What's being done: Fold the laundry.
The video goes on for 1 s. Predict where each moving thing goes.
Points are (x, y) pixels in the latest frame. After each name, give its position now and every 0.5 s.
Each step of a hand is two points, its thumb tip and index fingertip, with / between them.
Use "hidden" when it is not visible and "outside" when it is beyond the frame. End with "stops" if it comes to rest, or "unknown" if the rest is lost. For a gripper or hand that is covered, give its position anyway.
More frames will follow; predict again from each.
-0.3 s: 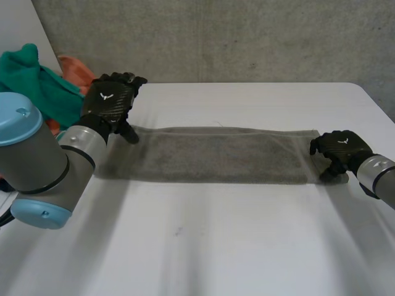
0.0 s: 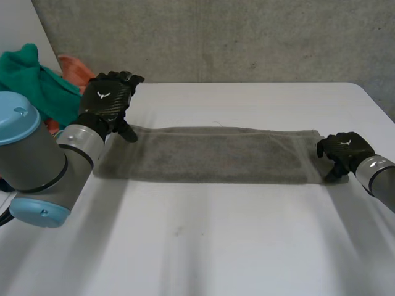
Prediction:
gray folded towel: (221, 155) (225, 155) (276, 164)
left robot hand: (133, 139)/(143, 80) (132, 139)/(141, 79) (128, 133)/(136, 72)
right robot hand: (327, 179)/(320, 156) (340, 169)/(335, 157) (388, 131)/(384, 121)

